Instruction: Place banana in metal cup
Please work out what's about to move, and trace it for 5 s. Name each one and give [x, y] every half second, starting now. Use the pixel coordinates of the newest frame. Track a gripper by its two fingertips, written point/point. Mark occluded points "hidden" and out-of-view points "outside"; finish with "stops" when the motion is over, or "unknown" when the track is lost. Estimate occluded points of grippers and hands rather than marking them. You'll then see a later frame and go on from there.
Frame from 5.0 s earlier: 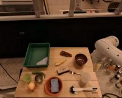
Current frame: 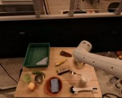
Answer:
robot's right gripper: [80, 68]/[76, 54] [78, 67]/[74, 54] [76, 66]/[72, 53] [75, 66]/[71, 53] [73, 66]/[70, 53] [71, 65]/[69, 53] [70, 65]/[68, 53] [69, 66]/[68, 53] [69, 66]/[68, 54] [68, 66]/[67, 53] [67, 64]/[65, 52]

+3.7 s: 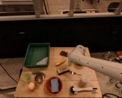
robot's right gripper: [69, 66]/[68, 53] [68, 66]/[68, 54] [67, 65]/[66, 53] [66, 64]/[64, 52] [66, 64]/[61, 53] [65, 64]/[60, 54] [64, 65]/[59, 55] [64, 66]/[59, 57] [62, 64]/[61, 61] [62, 62]/[62, 62] [62, 61]/[61, 60]

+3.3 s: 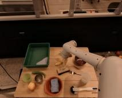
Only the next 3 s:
yellow banana: [61, 62] [61, 62] [60, 61] [60, 60] [60, 59] [59, 59] [59, 58]
robot's right gripper: [64, 66]/[59, 56] [63, 65]/[60, 59] [62, 62]/[61, 62] [62, 62]/[62, 62] [62, 59]/[61, 58] [62, 59]/[61, 57] [63, 61]/[59, 54]

